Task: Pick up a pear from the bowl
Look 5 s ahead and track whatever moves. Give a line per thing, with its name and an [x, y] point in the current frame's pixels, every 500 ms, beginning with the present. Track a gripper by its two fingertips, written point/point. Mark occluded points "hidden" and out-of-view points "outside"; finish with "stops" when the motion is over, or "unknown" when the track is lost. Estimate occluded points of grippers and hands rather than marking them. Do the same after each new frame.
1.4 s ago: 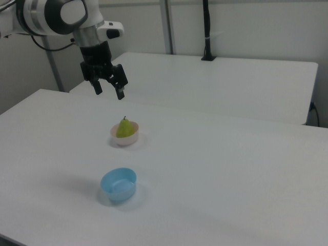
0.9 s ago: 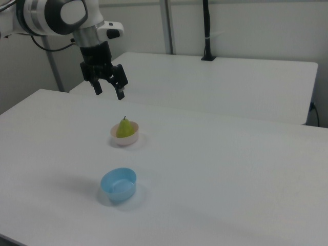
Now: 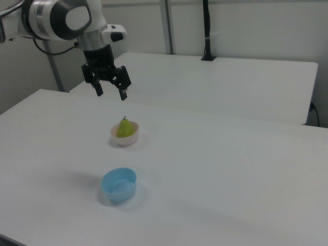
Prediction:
green pear: [125, 130] [125, 130] [125, 130] [125, 130] [125, 130] [125, 130] [125, 129] [125, 125] [124, 118] [136, 118] [152, 120]
gripper: [124, 99]/[102, 95] [125, 104]/[104, 101] [130, 110]/[110, 108] [135, 119]/[116, 116] [134, 127]/[115, 125] [134, 130]/[117, 129] [133, 133]/[117, 132] [131, 131]/[120, 130] [129, 122]/[117, 121] [136, 108]/[124, 106] [156, 110]/[143, 109]

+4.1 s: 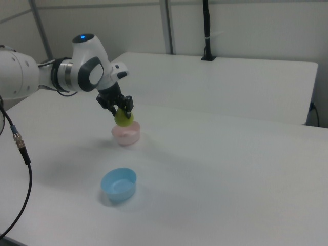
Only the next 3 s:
green pear: [124, 116] [139, 118] [155, 121] [169, 124] [172, 131] [175, 137] [175, 137]
gripper: [129, 117]/[117, 116] [142, 107]/[129, 105] [161, 112]/[148, 111] [176, 126]/[163, 124] [180, 136]/[168, 134] [183, 133]/[165, 130] [163, 116]/[143, 113]

